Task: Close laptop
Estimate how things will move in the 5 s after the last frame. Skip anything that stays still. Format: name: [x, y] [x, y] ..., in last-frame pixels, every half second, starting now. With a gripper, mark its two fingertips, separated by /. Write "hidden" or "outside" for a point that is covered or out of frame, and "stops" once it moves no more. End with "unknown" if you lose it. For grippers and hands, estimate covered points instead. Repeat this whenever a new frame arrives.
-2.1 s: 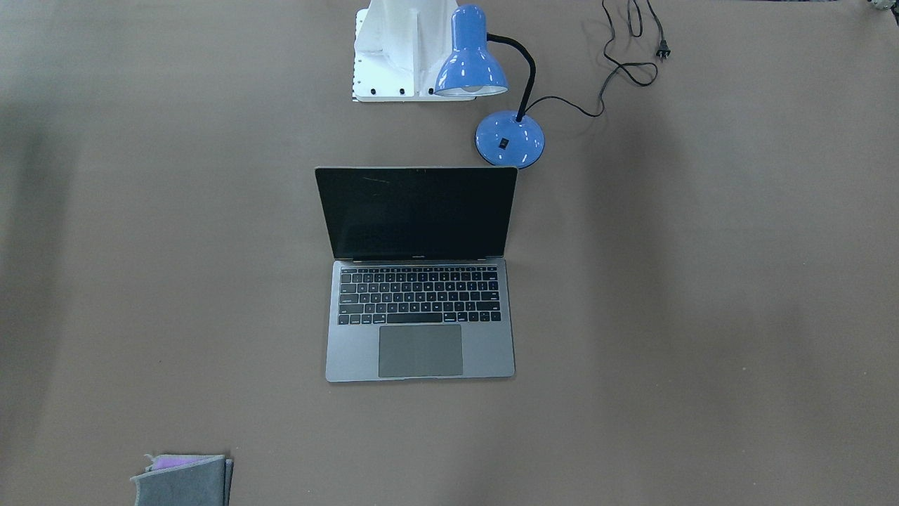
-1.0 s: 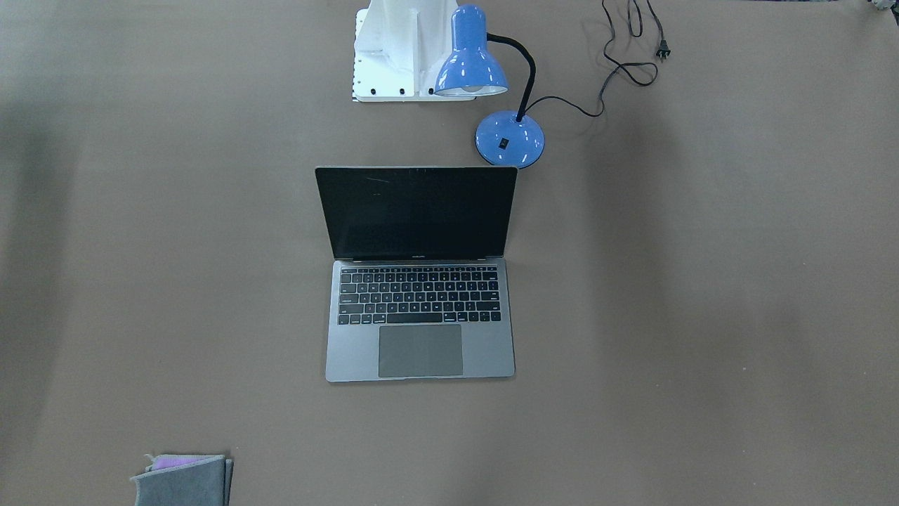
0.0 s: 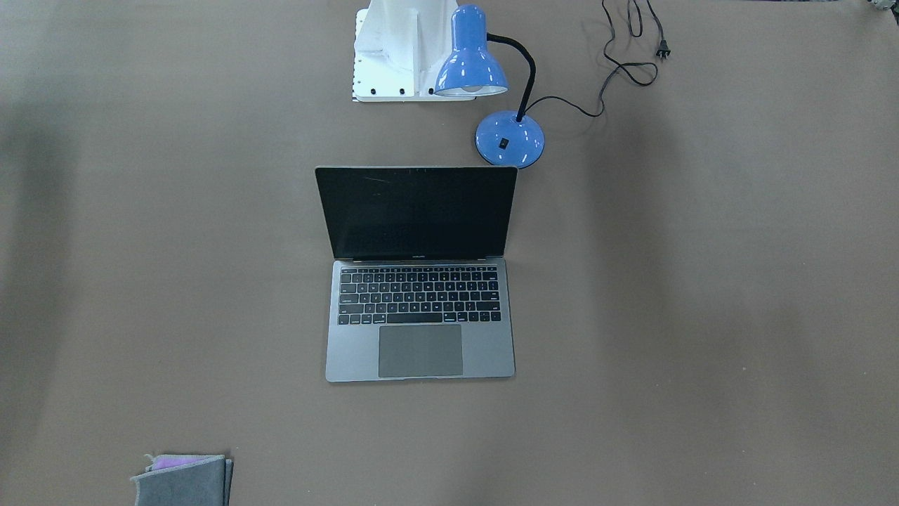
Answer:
robot's left gripper: outside outside [896, 178]/[863, 174] [754, 179]/[754, 179] [601, 160]/[601, 160] [535, 142]/[535, 142] [510, 146]/[510, 146] [498, 155]/[498, 155] [495, 163]/[495, 163] [493, 170]/[493, 170] [493, 173]/[493, 173]
robot's right gripper: outside outside [2, 184]/outside [115, 154]/[115, 154] [252, 114]/[252, 114] [313, 117]/[313, 117] [331, 145]/[331, 145] [337, 170]/[337, 170] [340, 171]/[340, 171] [340, 172]/[340, 172] [344, 160]/[344, 160]

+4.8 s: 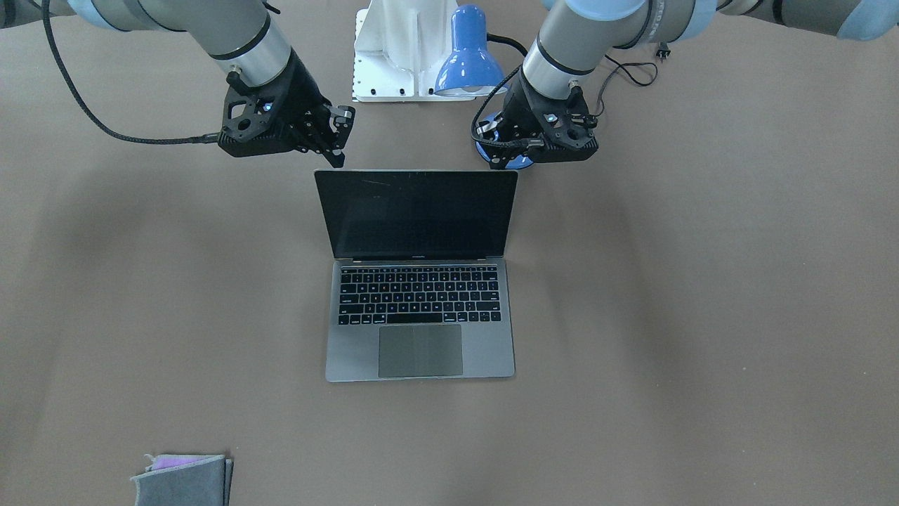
silver laptop: [419, 274] [419, 277] [419, 280] [419, 296] [420, 310] [420, 318] stops
robot's left gripper: [493, 173]/[493, 173] [492, 172]/[492, 172] [492, 176]/[492, 176] [494, 209]/[494, 209] [482, 269]/[482, 269] [487, 328]/[487, 328] [489, 352]/[489, 352] [489, 355]/[489, 355] [491, 353]/[491, 353] [602, 294]/[602, 294] [778, 242]/[778, 242]
robot's right gripper: [341, 164]/[341, 164] [346, 162]/[346, 162] [342, 186]/[342, 186] [347, 213]/[347, 213] [351, 263]/[351, 263] [361, 321]/[361, 321] [361, 359]/[361, 359] [363, 360]/[363, 360] [358, 355]/[358, 355] [221, 314]/[221, 314] [57, 250]/[57, 250]

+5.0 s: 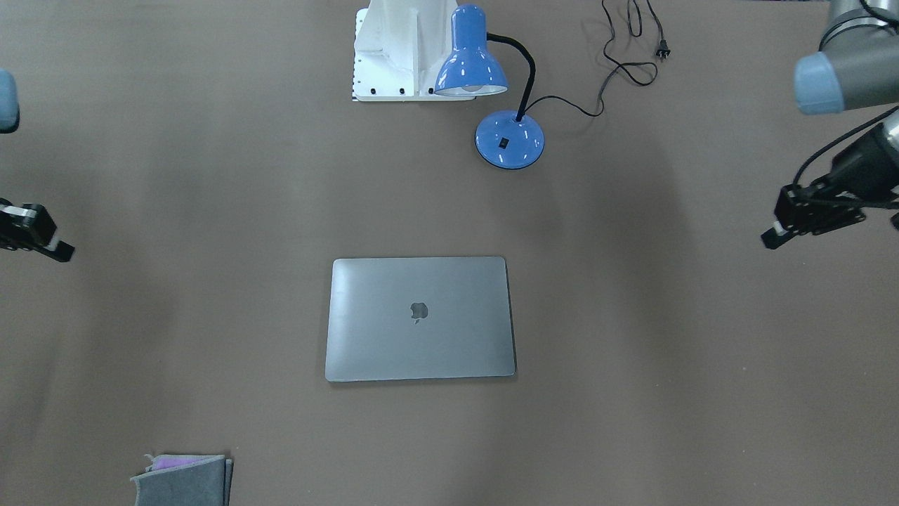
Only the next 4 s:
robot's left gripper: [763, 247]/[763, 247] [880, 195]/[878, 194] outside/[898, 160] outside outside outside outside outside outside
robot's right gripper: [72, 256]/[72, 256] outside outside outside outside outside outside stops

